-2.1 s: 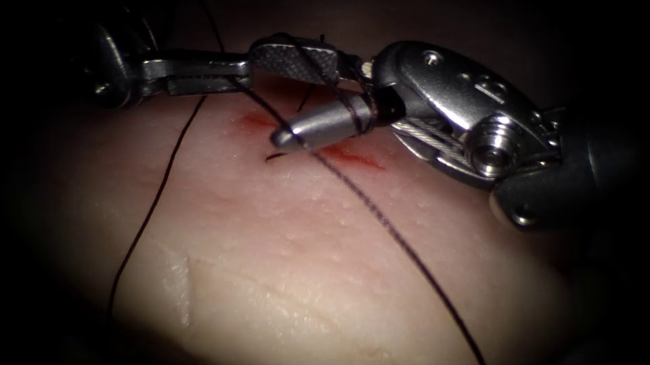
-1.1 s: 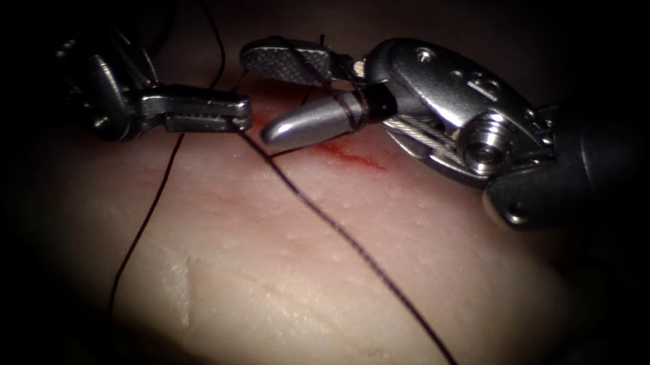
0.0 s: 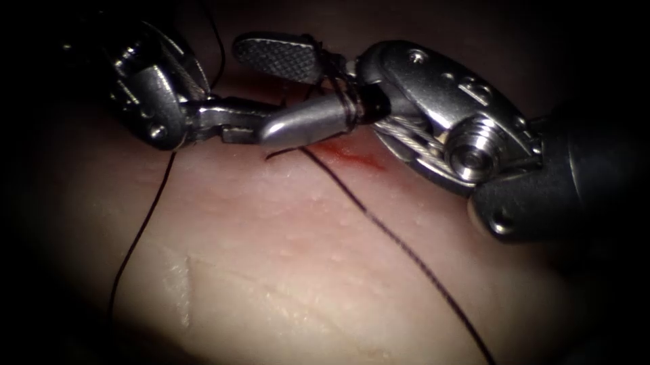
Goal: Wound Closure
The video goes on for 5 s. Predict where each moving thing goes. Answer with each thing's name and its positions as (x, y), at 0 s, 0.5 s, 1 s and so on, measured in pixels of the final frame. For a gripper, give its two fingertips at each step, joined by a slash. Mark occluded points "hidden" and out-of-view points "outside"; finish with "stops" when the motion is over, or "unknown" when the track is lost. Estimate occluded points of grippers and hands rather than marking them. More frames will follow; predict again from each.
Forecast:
black suture thread: (315, 160) (315, 166) (316, 162) (313, 169) (316, 156) (318, 152) (315, 152) (312, 152) (307, 147) (309, 145) (310, 142)
left gripper: (307, 121)/(304, 140) (307, 129)/(305, 148) (295, 131)/(293, 148) (294, 144)/(293, 159) (300, 119)/(299, 135) (309, 112)/(308, 127) (303, 124)/(302, 138) (291, 125)/(290, 138) (261, 87)/(261, 101) outside outside
right gripper: (260, 135)/(234, 46) (267, 109)/(262, 33) (280, 91)/(290, 25) (290, 89)/(308, 30) (296, 85)/(319, 40) (307, 89)/(334, 53) (304, 75)/(332, 47) (273, 74)/(303, 46) (300, 64)/(306, 56) (286, 84)/(293, 75) (272, 104)/(280, 94)

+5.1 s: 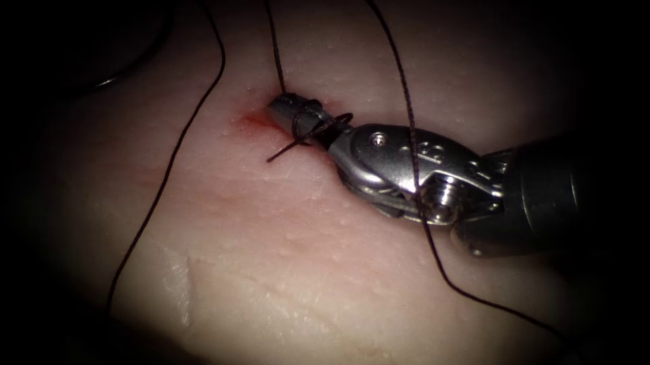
black suture thread: (311, 142) (303, 146) (295, 148) (290, 149) (290, 152) (285, 153) (279, 154) stops
right gripper: (269, 108)/(277, 98) (265, 130)/(273, 120) (261, 142)/(269, 132) (256, 156)/(266, 145) (250, 177)/(261, 165) (238, 194)/(249, 181) (225, 201)/(237, 189) (217, 205)/(228, 193) (210, 215)/(226, 196) (191, 255)/(229, 202) (192, 268)/(238, 199)

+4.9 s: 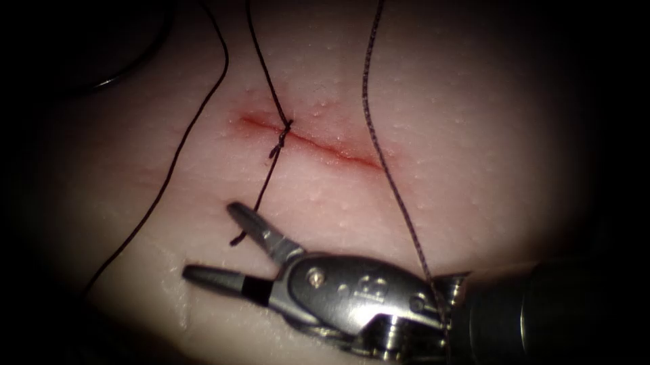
black suture thread: (277, 155) (277, 156) (270, 157) (245, 157) (229, 167) (225, 165) (221, 163) (218, 160) (220, 157) (250, 157) (248, 160)
left gripper: outside outside outside (181, 84)/(181, 100) (175, 139)/(175, 155) (176, 140)/(176, 156) (178, 141)/(176, 157) (175, 121)/(174, 136) (179, 98)/(178, 111) (209, 81)/(208, 96) (206, 92)/(205, 107)
right gripper: (183, 272)/(230, 205) (216, 258)/(262, 185) (246, 229)/(288, 151) (258, 165)/(284, 101) (238, 105)/(242, 93) (211, 83)/(214, 72) (183, 60)/(187, 51) (168, 55)/(171, 44) (182, 92)/(181, 79) (198, 156)/(191, 143) (246, 214)/(193, 152)

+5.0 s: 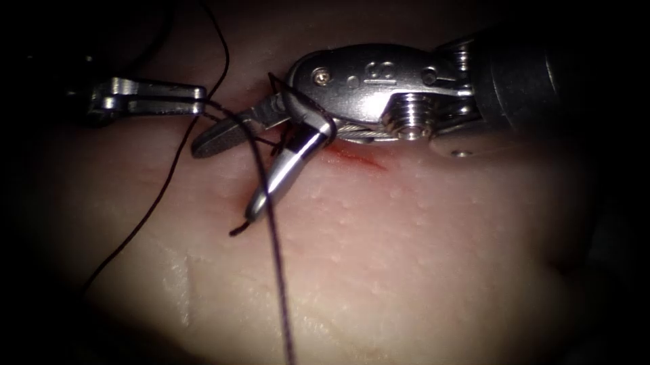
black suture thread: (248, 160) (244, 164) (241, 167) (237, 171) (225, 172) (211, 177) (214, 177) (211, 177) (214, 177) stops
left gripper: (205, 93)/(204, 107) (202, 102)/(200, 117) (198, 111)/(197, 126) (194, 115)/(192, 130) (186, 145)/(184, 160) (157, 244)/(154, 262) outside outside outside outside outside
right gripper: (249, 218)/(193, 152) (248, 228)/(204, 176) (247, 237)/(214, 199) (241, 241)/(221, 221) (245, 229)/(233, 217) (260, 200)/(250, 189) (277, 154)/(267, 143) (290, 129)/(280, 117) (294, 112)/(284, 100) (298, 95)/(287, 84) (303, 91)/(292, 80)

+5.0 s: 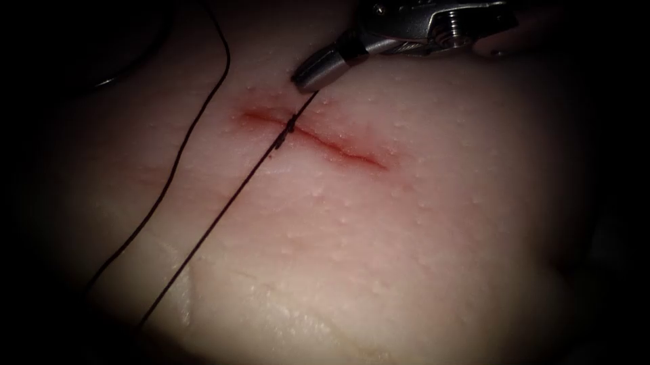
black suture thread: (218, 177) (215, 177) (214, 181) (233, 176) (268, 163) (284, 153) (296, 145) (291, 148) (278, 155) (274, 161) (283, 158)
left gripper: outside outside outside (220, 147)/(219, 181) (298, 36)/(298, 61) (323, 21)/(323, 41) (333, 11)/(333, 26) (285, 23)/(284, 37) (237, 58)/(236, 73) (243, 110)/(242, 126) (270, 135)/(268, 150)
right gripper: (303, 91)/(292, 80) (304, 87)/(294, 69) (312, 84)/(304, 55) (293, 97)/(290, 70) (243, 127)/(244, 108) (206, 144)/(209, 116) (183, 159)/(189, 117) (219, 164)/(233, 92) (252, 133)/(266, 72) (265, 95)/(279, 59) (261, 85)/(281, 45)

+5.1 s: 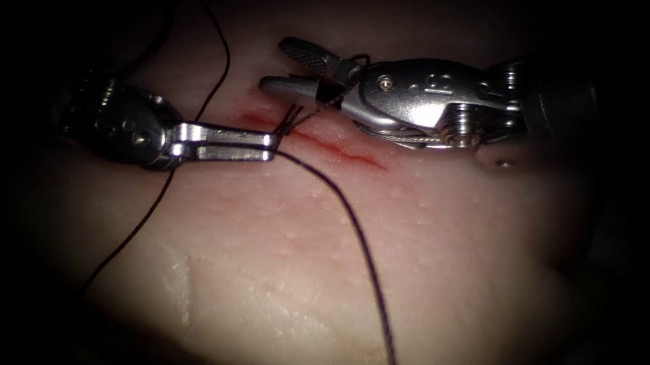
black suture thread: (284, 157) (282, 157) (279, 160) (275, 168) (273, 168) (283, 154) (299, 143) (313, 138) (314, 139) (309, 141) (302, 144)
left gripper: (275, 140)/(273, 155) (270, 137)/(268, 152) (269, 143)/(267, 157) (266, 155)/(264, 170) (259, 146)/(257, 161) (251, 95)/(250, 109) (270, 44)/(268, 58) (297, 10)/(295, 17) outside outside outside
right gripper: (260, 83)/(281, 43) (264, 104)/(285, 58) (283, 93)/(303, 55) (278, 94)/(294, 62) (283, 93)/(288, 83) (294, 82)/(300, 71) (292, 77)/(299, 66) (281, 97)/(288, 85) (268, 123)/(275, 112) (260, 143)/(268, 130) (256, 159)/(264, 146)

